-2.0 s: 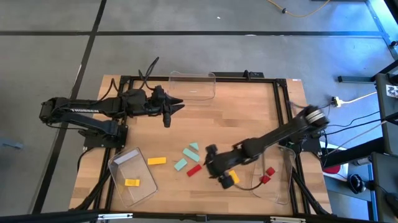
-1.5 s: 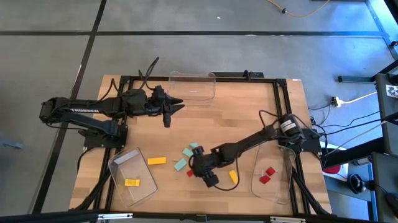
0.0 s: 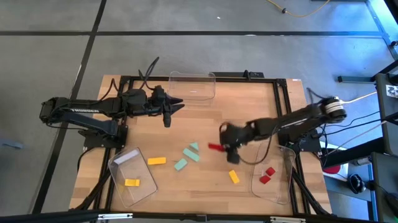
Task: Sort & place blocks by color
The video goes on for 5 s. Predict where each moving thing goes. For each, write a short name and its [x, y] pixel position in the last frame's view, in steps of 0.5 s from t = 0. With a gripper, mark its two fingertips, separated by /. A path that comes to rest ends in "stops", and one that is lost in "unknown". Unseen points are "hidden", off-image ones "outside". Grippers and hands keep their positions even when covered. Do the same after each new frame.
long red block: [217, 147] [201, 112] [197, 105] [192, 102] [191, 100] [186, 96] [192, 103] [195, 106] [198, 108] [208, 106] [229, 115]
robot's left gripper: [183, 101]/[184, 105] [183, 95]/[185, 100] [192, 94]/[192, 104] [195, 93]/[194, 103] [195, 96]/[195, 99] [186, 88]/[186, 91] [197, 100]/[197, 103] [201, 102]/[201, 105] [201, 103]/[201, 106] [195, 97]/[193, 104] [169, 84]/[169, 92]
robot's right gripper: [220, 151]/[220, 147] [202, 120]/[202, 116] [197, 110]/[197, 106] [193, 110]/[193, 106] [193, 110]/[193, 105] [204, 104]/[207, 95] [198, 114]/[199, 105] [195, 119]/[195, 111] [195, 116]/[195, 113] [203, 114]/[203, 110] [228, 109]/[228, 105]

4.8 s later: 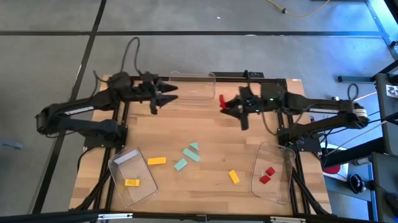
long red block: [223, 103] [238, 133] [253, 162] [271, 167] [268, 165] [261, 168] stops
robot's left gripper: [177, 88]/[177, 96] [168, 83]/[169, 91] [167, 81]/[168, 89] [167, 80]/[168, 88] [166, 78]/[168, 86] [166, 78]/[168, 86] [166, 78]/[168, 86] [167, 79]/[168, 87] [167, 81]/[168, 90] [179, 114]/[180, 122] [169, 152]/[169, 161]
robot's right gripper: [220, 111]/[220, 107] [229, 110]/[229, 106] [258, 171]/[257, 167] [274, 175]/[276, 172] [271, 172]/[274, 169] [273, 181]/[281, 173] [244, 167]/[245, 161] [217, 125]/[219, 112] [216, 121]/[219, 107] stops

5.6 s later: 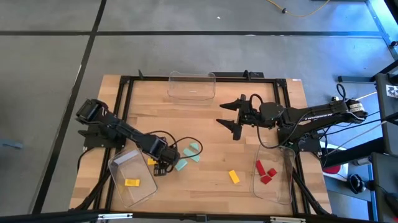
long yellow block: [157, 160] [157, 160] [164, 147] [183, 103] [196, 110] [195, 110] [163, 152] [139, 176] [128, 172] [131, 172] [132, 172]
robot's left gripper: [163, 156]/[164, 165] [162, 157]/[163, 163] [172, 143]/[173, 147] [185, 97]/[186, 102] [198, 104]/[198, 109] [197, 104]/[197, 109] [182, 155]/[180, 159] [135, 171]/[136, 175] [134, 162]/[136, 166] [132, 163]/[135, 171] [150, 151]/[152, 159]

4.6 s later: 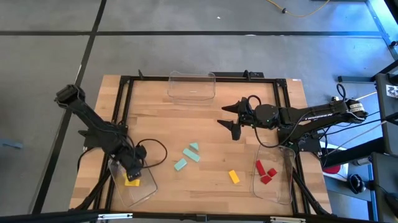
robot's left gripper: [133, 163]/[136, 172] [157, 139]/[158, 148] [185, 109]/[186, 117] [186, 113]/[185, 123] [185, 110]/[186, 121] [184, 107]/[186, 118] [184, 106]/[186, 116] stops
robot's right gripper: [217, 121]/[222, 109] [217, 121]/[222, 109] [217, 120]/[221, 108] [217, 122]/[220, 110] [217, 124]/[220, 113] [223, 152]/[229, 145] [233, 178]/[243, 171] [229, 179]/[239, 172] [229, 181]/[239, 173] [234, 179]/[238, 174] [228, 155]/[230, 151]

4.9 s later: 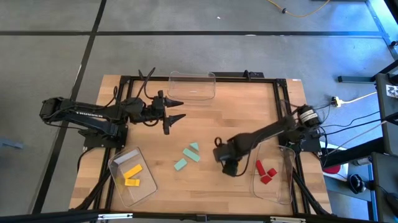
short yellow block: hidden [214, 133] [205, 121] [204, 119] [204, 119] [204, 119] [199, 118] [188, 114] [177, 110] [172, 109] [172, 109]
robot's left gripper: [184, 104]/[186, 114] [184, 104]/[186, 114] [185, 113]/[186, 120] [185, 111]/[186, 118] [200, 116]/[200, 125] [207, 119]/[207, 128] [207, 120]/[207, 124] [192, 112]/[193, 116] [178, 110]/[178, 114] stops
robot's right gripper: [231, 163]/[232, 158] [212, 137]/[213, 133] [203, 120]/[203, 116] [203, 122]/[203, 118] [202, 121]/[202, 117] [203, 121]/[202, 117] [203, 122]/[202, 118] [212, 118]/[213, 108] [226, 113]/[226, 102] stops

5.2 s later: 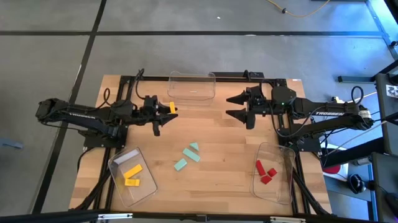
short yellow block: [172, 109] [162, 129] [152, 149] [142, 168] [136, 174] [139, 173] [142, 172] stops
robot's left gripper: [177, 110]/[178, 114] [177, 110]/[178, 114] [163, 131]/[164, 136] [141, 169]/[142, 174] [131, 172]/[132, 177] [129, 172]/[131, 181] [149, 154]/[151, 163] [186, 130]/[186, 140] [199, 138]/[199, 148] [196, 142]/[196, 151] [197, 143]/[197, 148]
robot's right gripper: [226, 112]/[226, 101] [226, 112]/[226, 101] [224, 112]/[227, 101] [219, 115]/[222, 105] stops

